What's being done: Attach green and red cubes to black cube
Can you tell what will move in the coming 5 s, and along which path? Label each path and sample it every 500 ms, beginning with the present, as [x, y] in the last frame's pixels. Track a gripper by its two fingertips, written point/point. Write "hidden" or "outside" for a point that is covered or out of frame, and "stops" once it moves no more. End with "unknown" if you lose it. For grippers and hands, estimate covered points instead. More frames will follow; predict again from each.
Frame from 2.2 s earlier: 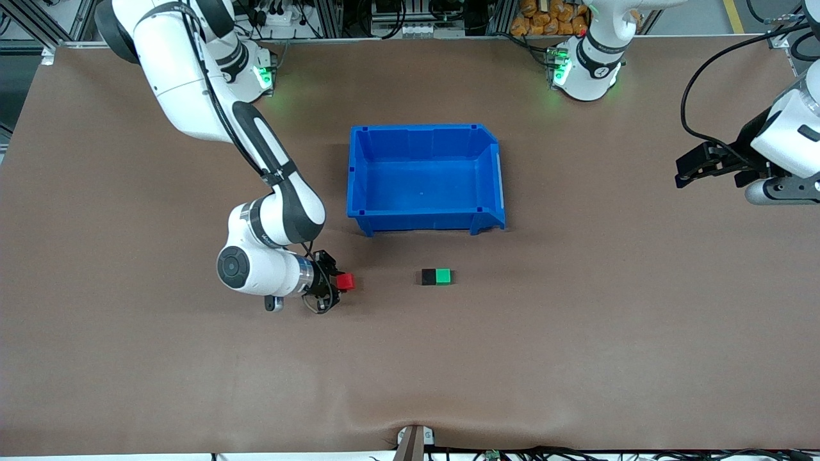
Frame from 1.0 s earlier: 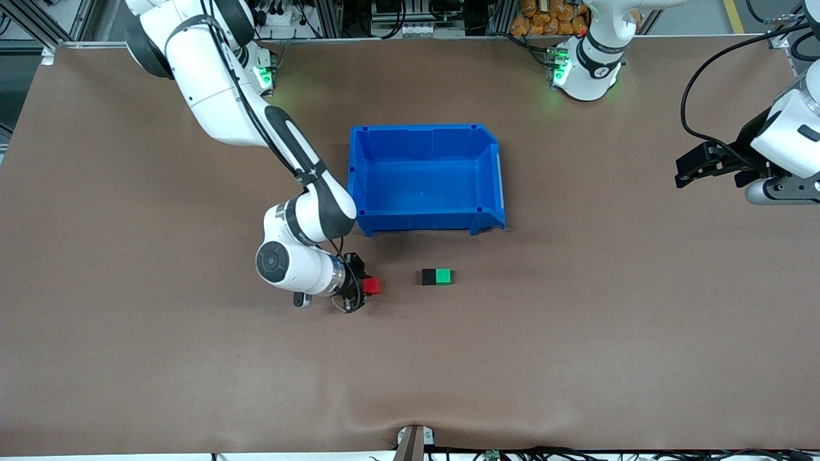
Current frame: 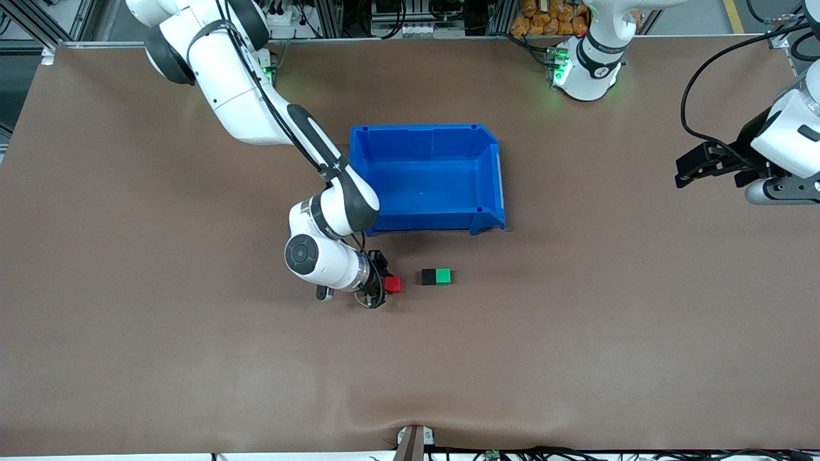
red cube: [392, 284] [398, 282] [402, 280] [406, 279] [409, 278] stops
left gripper: [392, 293]/[391, 274] [398, 291]/[396, 272] [402, 290]/[400, 271] [406, 289]/[404, 270] [409, 288]/[408, 269] [411, 287]/[410, 268] [412, 287]/[411, 268] [411, 294]/[411, 262] [410, 297]/[411, 260] [408, 298]/[409, 261] [404, 299]/[405, 262]

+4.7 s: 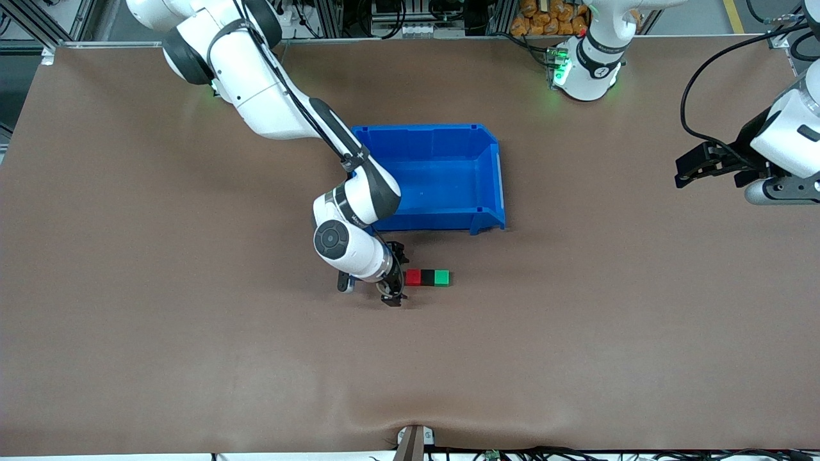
left gripper: [407, 298]/[409, 261] [402, 300]/[404, 262] [395, 304]/[396, 267] [386, 311]/[387, 273] [377, 318]/[378, 279] [364, 322]/[363, 283] [351, 326]/[348, 286] [347, 328]/[344, 288] [338, 329]/[334, 288] [323, 327]/[317, 286] [308, 326]/[299, 285]
right gripper: [678, 186]/[676, 163] [670, 193]/[669, 170] [654, 203]/[653, 180] [653, 205]/[652, 182] [656, 206]/[655, 183] [657, 207]/[656, 183] [658, 207]/[657, 183] stops

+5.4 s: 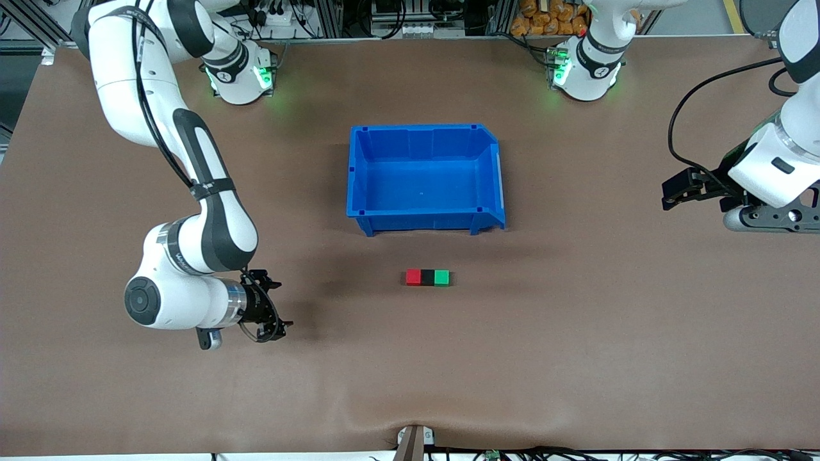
left gripper: [293, 323]/[282, 284] [276, 320]/[261, 282] [260, 312]/[241, 276] [238, 303]/[214, 270] [217, 296]/[189, 267] [201, 288]/[172, 264] [187, 280]/[157, 260] [174, 271]/[148, 256] [161, 259]/[137, 252] [145, 251]/[129, 249] [133, 238]/[122, 238]

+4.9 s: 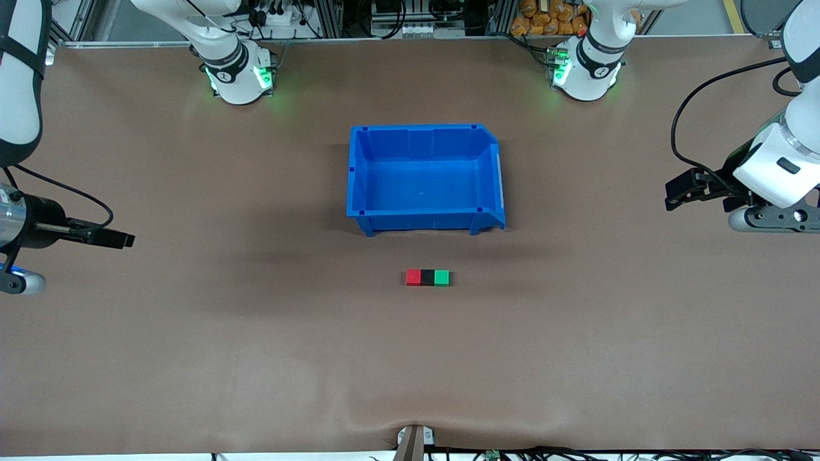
left gripper: [135, 239]/[123, 239] [119, 226]/[110, 226] [109, 204]/[103, 203] [101, 186]/[95, 183] [93, 171]/[86, 164] [92, 153]/[85, 142] [97, 148]/[92, 133] [101, 150]/[97, 131] [97, 155]/[93, 133] [97, 153]/[93, 130] [96, 150]/[92, 125]

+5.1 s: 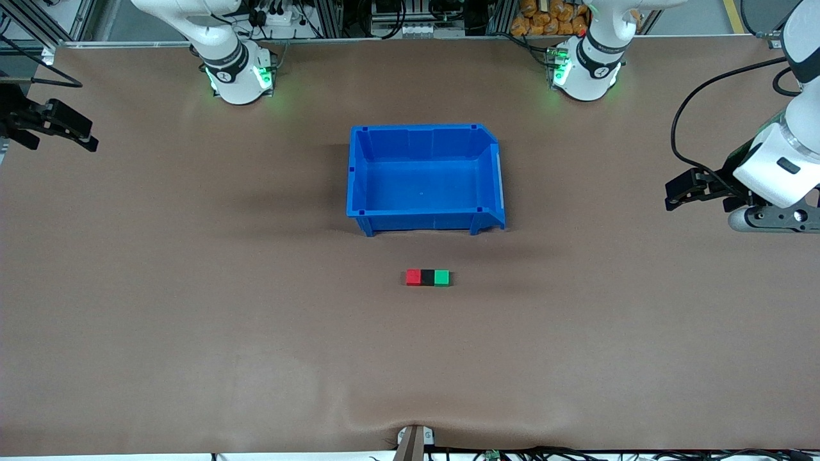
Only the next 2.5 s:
right gripper: [666, 209]/[666, 186] [671, 209]/[670, 186] [678, 205]/[676, 181] [685, 188]/[684, 162] [692, 170]/[692, 144] [699, 153]/[700, 125]

